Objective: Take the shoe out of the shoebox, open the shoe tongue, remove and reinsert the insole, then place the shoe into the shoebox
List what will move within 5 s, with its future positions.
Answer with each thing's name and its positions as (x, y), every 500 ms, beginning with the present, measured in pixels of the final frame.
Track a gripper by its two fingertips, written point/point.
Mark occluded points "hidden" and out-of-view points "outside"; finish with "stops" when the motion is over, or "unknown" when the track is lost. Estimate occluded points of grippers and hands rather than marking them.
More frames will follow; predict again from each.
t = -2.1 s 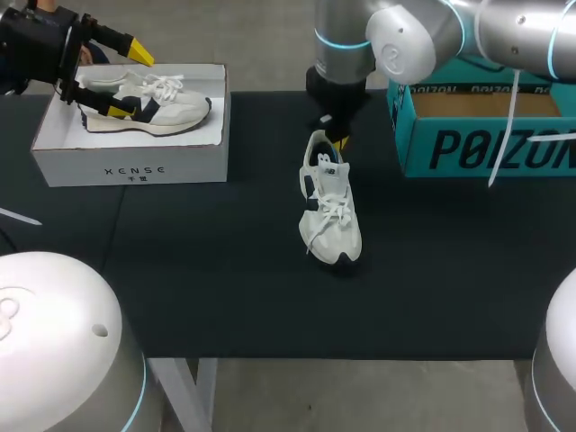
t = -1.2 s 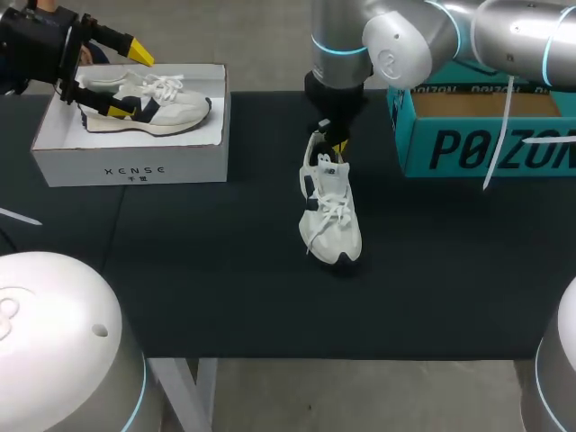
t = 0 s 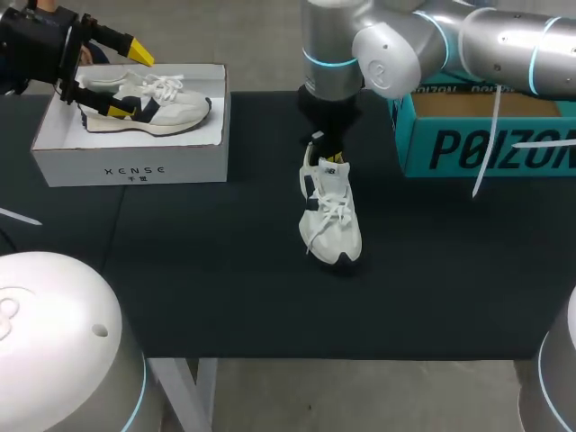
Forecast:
right gripper: (334, 166)/(338, 164) (337, 158)/(342, 156) (335, 159)/(339, 157) (334, 160)/(339, 158) (334, 161)/(338, 158) (335, 167)/(339, 164) (331, 176)/(336, 173) (330, 167)/(334, 165) (334, 175)/(338, 172) (331, 183)/(336, 181) (328, 176)/(332, 174)

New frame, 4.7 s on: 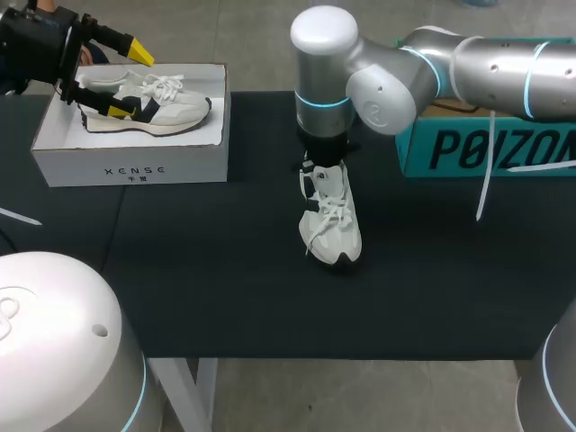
right gripper: (329, 186)/(334, 184) (327, 169)/(331, 167) (330, 174)/(334, 172) (332, 178)/(337, 176) (334, 179)/(339, 176) (336, 179)/(341, 176) (336, 179)/(341, 176) (331, 178)/(335, 175) (331, 164)/(336, 161) (334, 147)/(338, 144) (338, 136)/(342, 134)

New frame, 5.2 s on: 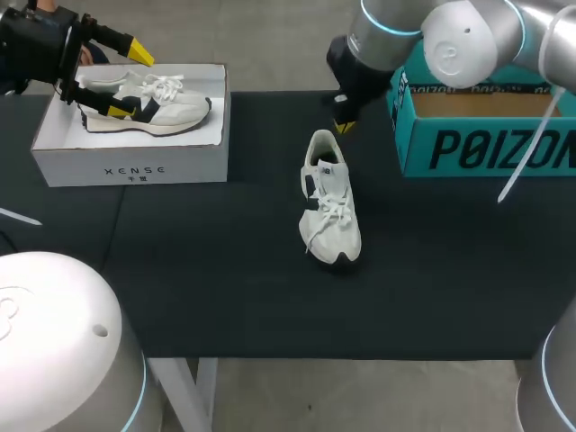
right gripper: (341, 134)/(345, 132) (335, 119)/(338, 117) (349, 120)/(352, 118) (360, 122)/(364, 121) (345, 129)/(350, 127) (335, 138)/(340, 137) (333, 156)/(337, 154) (331, 164)/(335, 163) (328, 169)/(337, 167) (324, 171)/(344, 168) (316, 173)/(350, 168)

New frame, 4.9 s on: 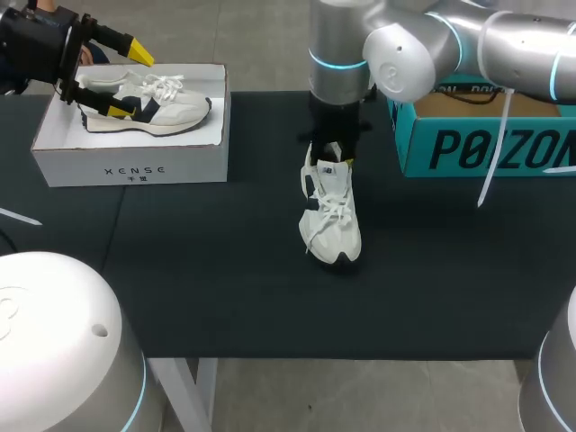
right gripper: (318, 173)/(349, 168) (311, 175)/(355, 168) (308, 177)/(356, 169) (305, 178)/(354, 169) (306, 181)/(356, 172) (308, 183)/(358, 176) (309, 186)/(358, 178) (309, 187)/(357, 181) (320, 190)/(347, 187) (330, 188)/(341, 187) (332, 184)/(342, 183)

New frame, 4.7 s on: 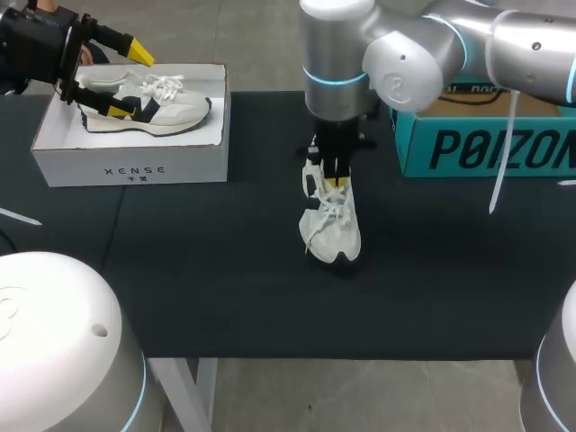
right gripper: (335, 187)/(339, 186) (329, 182)/(343, 181) (324, 177)/(347, 175) (328, 163)/(351, 159) (325, 147)/(350, 141) (322, 136)/(353, 116) (324, 130)/(350, 101) (324, 129)/(337, 98) (327, 136)/(333, 105) (330, 148)/(335, 118) (330, 157)/(334, 128)

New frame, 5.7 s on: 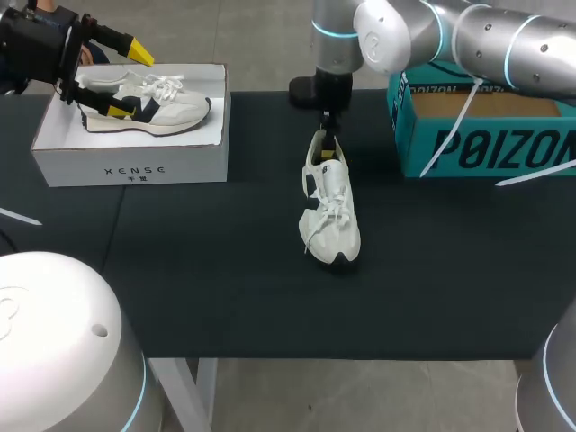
white sneaker: (330, 202) (331, 203) (343, 187) (326, 167) (326, 153) (326, 138) (327, 116) (330, 59) (351, 34) (376, 16) (395, 15)
right gripper: (328, 160)/(330, 137) (329, 161)/(331, 152) (329, 159)/(330, 153) (327, 134)/(328, 128) (330, 118)/(331, 112) (333, 101)/(335, 96) (342, 79)/(345, 75) (376, 35)/(381, 34) (409, 18)/(415, 18) (442, 8)/(448, 8) (468, 8)/(473, 8)

